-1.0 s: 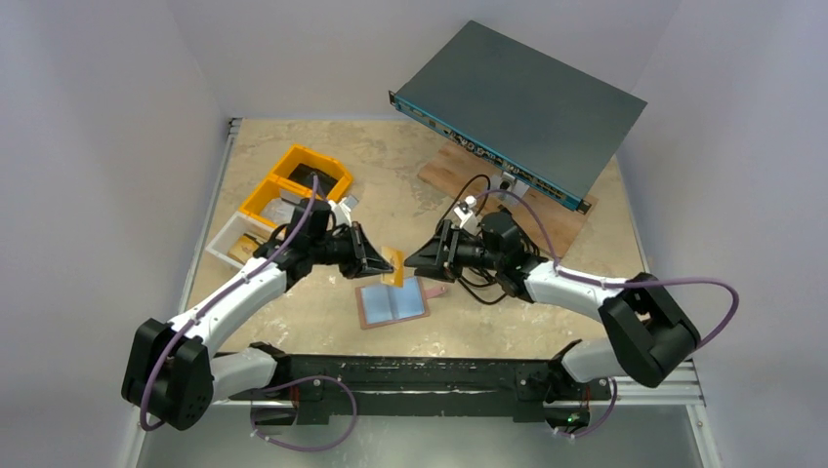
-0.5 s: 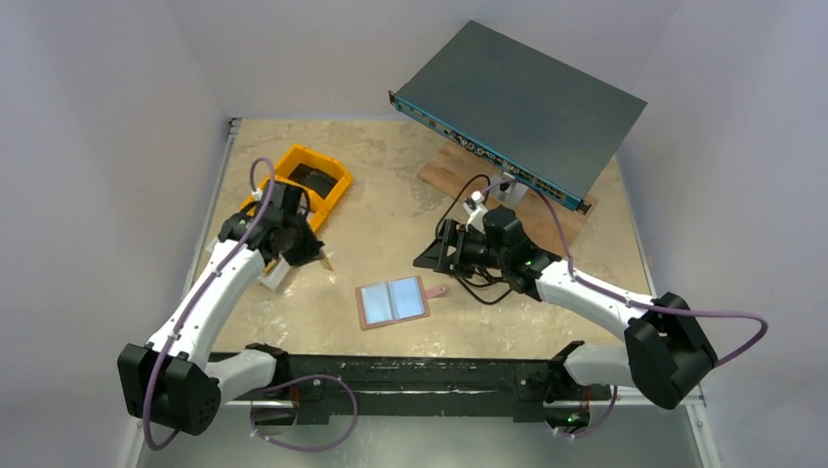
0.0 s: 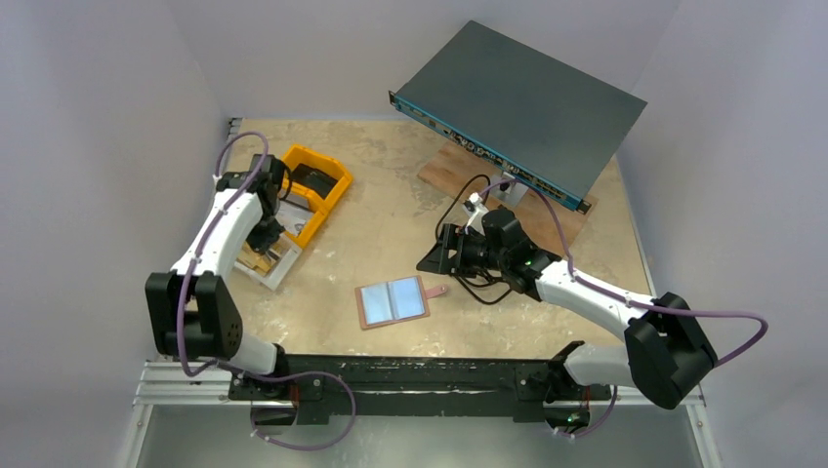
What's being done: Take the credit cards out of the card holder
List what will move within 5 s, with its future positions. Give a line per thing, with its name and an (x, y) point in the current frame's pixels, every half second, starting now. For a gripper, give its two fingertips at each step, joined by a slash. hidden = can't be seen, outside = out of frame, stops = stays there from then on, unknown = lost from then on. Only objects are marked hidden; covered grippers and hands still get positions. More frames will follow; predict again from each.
robot's left gripper: (260, 252)/(261, 252) (249, 250)/(253, 248) (247, 250)/(270, 237) (325, 290)/(350, 282) (351, 316)/(373, 307) (363, 312)/(374, 308) (366, 305)/(371, 303) (381, 292)/(388, 290) (397, 288)/(407, 283) (396, 290)/(413, 282) (391, 290)/(405, 284)
robot's right gripper: (418, 266)/(438, 268) (420, 268)/(440, 270) (423, 269)/(445, 271) (418, 279)/(440, 278) (407, 292)/(427, 290) (412, 295)/(427, 293) (411, 295)/(426, 293) (406, 296)/(421, 294) (407, 300)/(422, 299) (417, 292)/(433, 291) (427, 298)/(438, 298)

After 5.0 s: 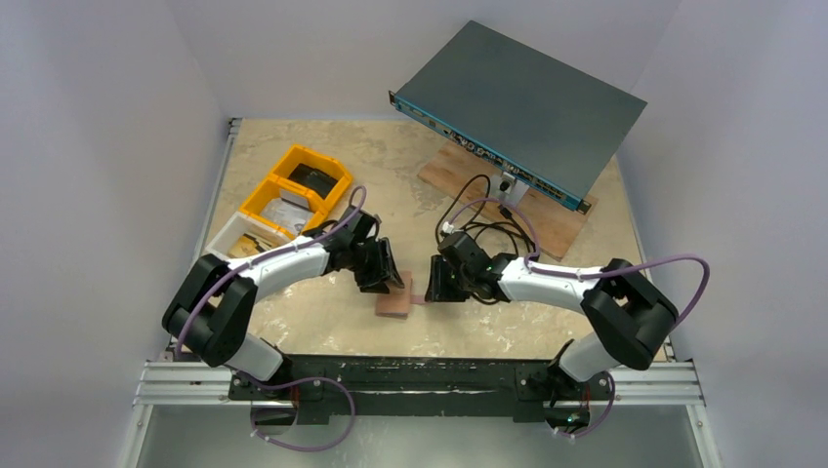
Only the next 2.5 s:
robot's left gripper: (390, 290)/(402, 285) (389, 291)/(390, 290) (389, 296)/(390, 295) (389, 296)/(390, 295) (382, 291)/(383, 291) (358, 263)/(381, 261)
robot's right gripper: (426, 298)/(436, 298) (426, 297)/(428, 297) (406, 289)/(408, 289) (395, 291)/(401, 291) (392, 291)/(399, 291) (386, 283)/(396, 284)

